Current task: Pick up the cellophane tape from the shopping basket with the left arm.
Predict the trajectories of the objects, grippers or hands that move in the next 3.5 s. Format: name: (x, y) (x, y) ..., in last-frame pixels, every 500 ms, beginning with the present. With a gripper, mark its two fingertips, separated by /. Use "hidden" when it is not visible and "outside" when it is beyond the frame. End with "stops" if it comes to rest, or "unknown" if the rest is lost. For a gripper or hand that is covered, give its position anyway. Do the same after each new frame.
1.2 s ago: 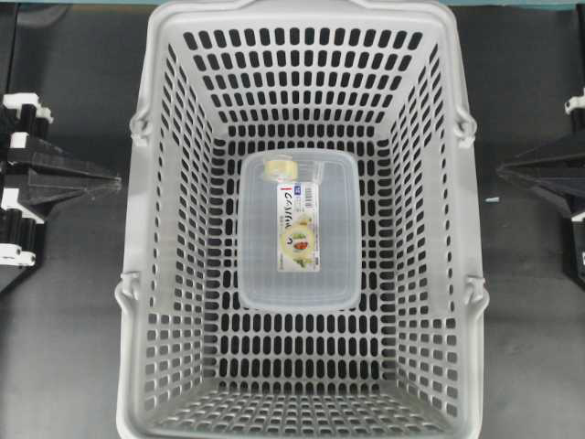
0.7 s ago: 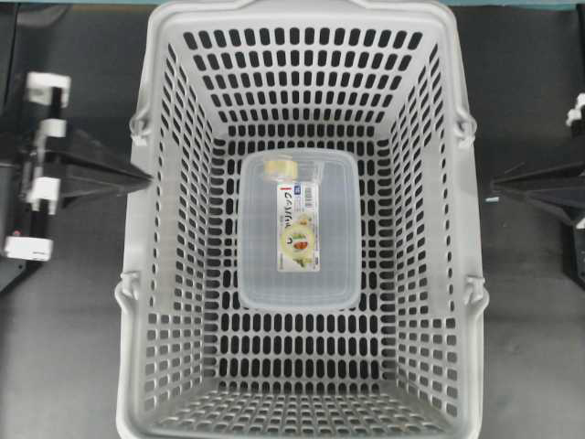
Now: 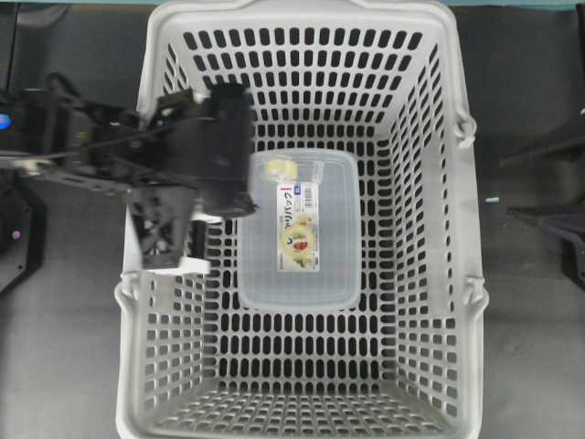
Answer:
yellowish cellophane tape roll: (298, 242) (298, 242) (298, 242) (298, 242) (298, 242) (297, 229) (296, 215) (296, 211)
robot's left gripper: (255, 202)/(254, 209) (296, 186)/(290, 258) (306, 212)/(299, 276) (306, 210)/(300, 273) (302, 218)/(297, 266) (313, 215)/(309, 256) (299, 181)/(294, 231) (301, 182)/(297, 232)
robot's right gripper: (537, 217)/(532, 147) (544, 221)/(537, 139) (546, 220)/(539, 138) (545, 221)/(538, 139) (545, 221)/(538, 139) (546, 220)/(539, 139) (555, 218)/(547, 136) (555, 217)/(548, 135)

